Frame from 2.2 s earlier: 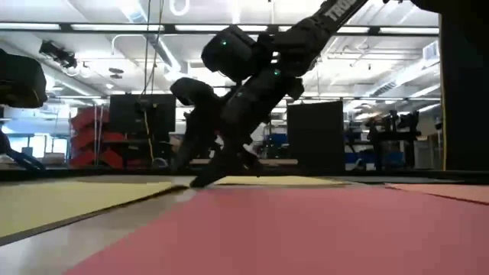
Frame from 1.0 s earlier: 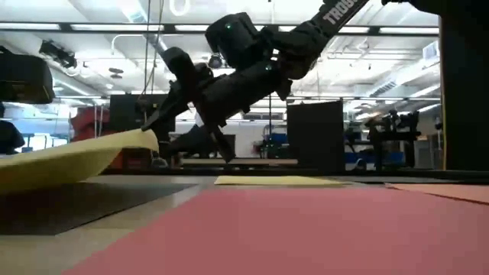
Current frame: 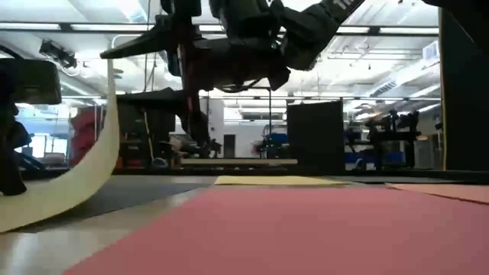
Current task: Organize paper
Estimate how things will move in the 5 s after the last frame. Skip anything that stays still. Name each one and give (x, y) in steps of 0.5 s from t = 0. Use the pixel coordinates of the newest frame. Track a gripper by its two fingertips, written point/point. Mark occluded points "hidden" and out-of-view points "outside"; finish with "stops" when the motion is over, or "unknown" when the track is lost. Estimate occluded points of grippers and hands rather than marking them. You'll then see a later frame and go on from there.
yellow paper sheet: (76, 176) (72, 159) (69, 169) (71, 185) (69, 185) (60, 162) (51, 138) (28, 60) (35, 51) (60, 29) (56, 9)
robot's left gripper: (12, 198)/(12, 198) (11, 198)/(10, 198) (10, 198)/(10, 198) (7, 197)/(7, 196) outside (55, 41)/(52, 35) (71, 42)/(63, 20) (81, 9)/outside outside outside (76, 39)/(60, 13)
robot's right gripper: (105, 59)/(115, 96) (138, 133)/(153, 154) (139, 135)/(153, 155) (146, 147)/(152, 154) (133, 131)/(133, 131) (115, 98)/(115, 98) (105, 79)/(105, 79) (89, 6)/(89, 6) outside outside outside

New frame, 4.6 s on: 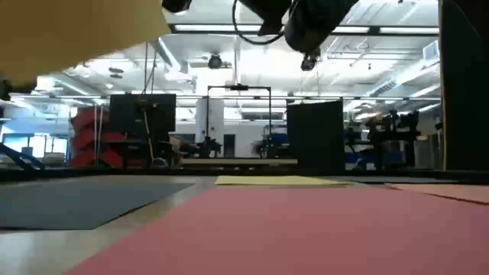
yellow paper sheet: (65, 23) (53, 6) hidden hidden hidden hidden hidden (69, 102) (55, 163) (66, 214) (62, 201)
black paper sheet: (69, 202) (69, 202) (69, 202) (69, 202) (69, 202) (69, 202) (69, 202) (72, 201) (80, 199) stops
robot's left gripper: outside (70, 30)/(52, 4) outside outside outside outside outside outside outside outside (42, 8)/(42, 8)
robot's right gripper: outside outside outside outside outside outside outside outside outside outside/(249, 17) (266, 110)/(243, 113)

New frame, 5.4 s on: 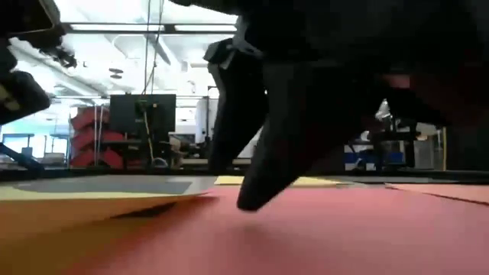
yellow paper sheet: (65, 210) (65, 210) (65, 210) (65, 209) (62, 208) (56, 199) (54, 170) (58, 144) (63, 122) (72, 109) (84, 101)
pink paper sheet: (306, 231) (306, 231) (306, 231) (305, 231) (300, 232) (293, 233) stops
robot's left gripper: outside outside outside outside outside outside outside outside outside outside (29, 61)/outside
robot's right gripper: (242, 205)/(215, 174) (205, 169)/(181, 140) (185, 189)/(158, 155) (179, 204)/(150, 164) (159, 213)/(138, 172) (128, 197)/(120, 159) (104, 179)/(99, 149) (105, 160)/(104, 158) (84, 108)/(84, 108) (110, 86)/(110, 86) (147, 56)/(147, 56)

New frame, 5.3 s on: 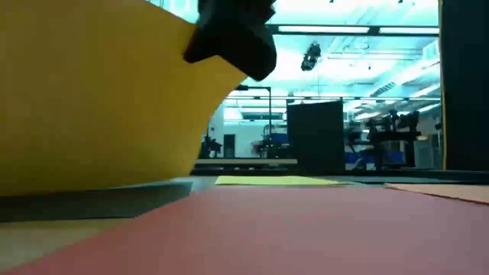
yellow paper sheet: (92, 95) (126, 92) (149, 95) (148, 97) (154, 93) (171, 82) (189, 71) (164, 118) (157, 118) (157, 118) (160, 124)
robot's left gripper: (33, 55)/outside outside outside (40, 21)/outside (74, 44)/(56, 24) (111, 65)/(109, 60) (117, 40)/(117, 40) (129, 48)/(129, 48) (132, 42)/(132, 42) (130, 45)/(130, 45) (140, 53)/(140, 53)
robot's right gripper: (186, 57)/(186, 57) (222, 40)/(222, 40) (227, 54)/(227, 54) (226, 58)/(226, 58) (222, 59)/(222, 59) (220, 57)/(220, 57) (223, 15)/(223, 15) outside outside (280, 38)/(287, 59) (242, 68)/(248, 81)

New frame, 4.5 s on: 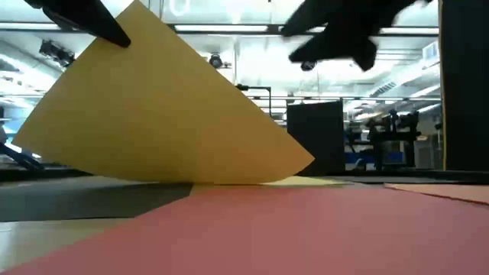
yellow paper sheet: (157, 118) (160, 124) (182, 124) (225, 131) (250, 144) (274, 156) (273, 163) (265, 165) (262, 164) (267, 162) (274, 159)
robot's left gripper: (130, 45)/(130, 45) (140, 53)/(140, 53) (174, 47)/(174, 47) (240, 62)/(240, 62) (279, 124)/(279, 124) (304, 120)/(304, 120) (294, 136)/(294, 136) (255, 147)/(255, 147) (243, 150)/(243, 150) (263, 141)/(263, 141) (278, 132)/(278, 132)
robot's right gripper: (280, 38)/(287, 59) (242, 68)/(248, 81) (278, 76)/(284, 85) outside/(341, 20) outside/(341, 9) outside/(339, 6) outside/(342, 2) outside/(360, 5) (405, 64)/(407, 79) (345, 134)/(353, 146) (332, 151)/(341, 159)

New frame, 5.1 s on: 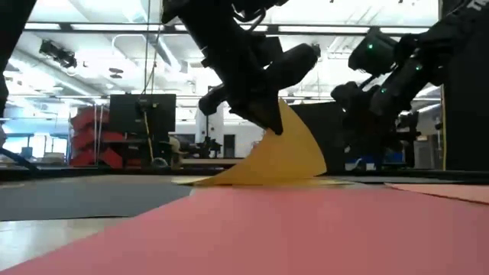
yellow paper sheet: (275, 159) (271, 160) (271, 160) (274, 159) (272, 158) (269, 158) (266, 163) (251, 178) (248, 181) stops
robot's left gripper: (280, 131)/(280, 131) (270, 137)/(270, 137) (275, 136)/(275, 136) (281, 131)/(281, 131) (280, 125)/(280, 125) (273, 116)/(273, 116) (280, 113)/(280, 113) (286, 109)/(286, 109) (264, 109)/(264, 109) (234, 140)/(234, 140) (208, 156)/(208, 156)
robot's right gripper: (333, 153)/(342, 160) (324, 173)/(324, 173) (322, 173)/(322, 173) (329, 167)/(329, 167) (326, 167)/(326, 167) (325, 130)/(325, 130) (325, 108)/(327, 120) (317, 120)/(331, 149) (291, 114)/(300, 143) (327, 135)/(334, 144) (337, 161)/(337, 161)

